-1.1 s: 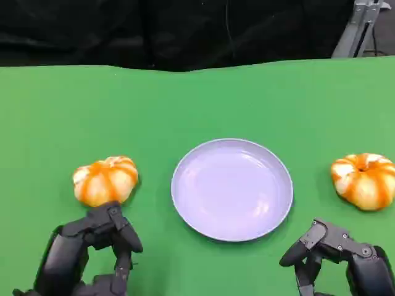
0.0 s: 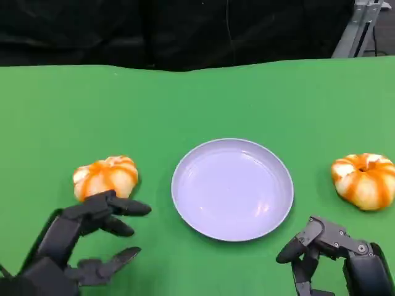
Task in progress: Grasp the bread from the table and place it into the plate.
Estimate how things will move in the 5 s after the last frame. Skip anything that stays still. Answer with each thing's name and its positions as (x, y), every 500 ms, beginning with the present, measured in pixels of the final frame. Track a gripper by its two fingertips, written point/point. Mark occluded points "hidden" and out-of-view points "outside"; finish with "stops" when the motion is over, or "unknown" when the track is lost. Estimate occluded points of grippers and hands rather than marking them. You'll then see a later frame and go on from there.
orange striped bread bun: (106, 181) (106, 181) (106, 181) (113, 175) (124, 165) (143, 151) (180, 144) (191, 147) (222, 163) (225, 181) (223, 196)
left gripper: (140, 249)/(151, 210) (115, 219)/(126, 159) (111, 209)/(122, 156) (123, 198)/(131, 160) (137, 186)/(143, 156) (154, 173)/(162, 143) (188, 167)/(201, 136) (197, 170)/(211, 139) (227, 187)/(243, 158) (230, 206)/(253, 159) (225, 218)/(256, 147)

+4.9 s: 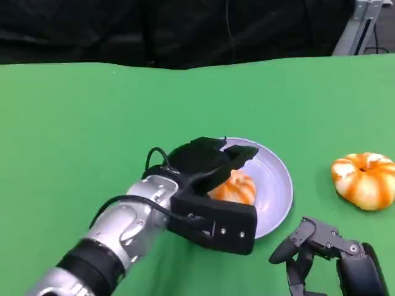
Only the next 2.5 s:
left gripper: (227, 220)/(258, 150) (205, 217)/(234, 137) (172, 225)/(189, 157) (135, 222)/(159, 212) (117, 236)/(141, 246) (118, 239)/(141, 253)

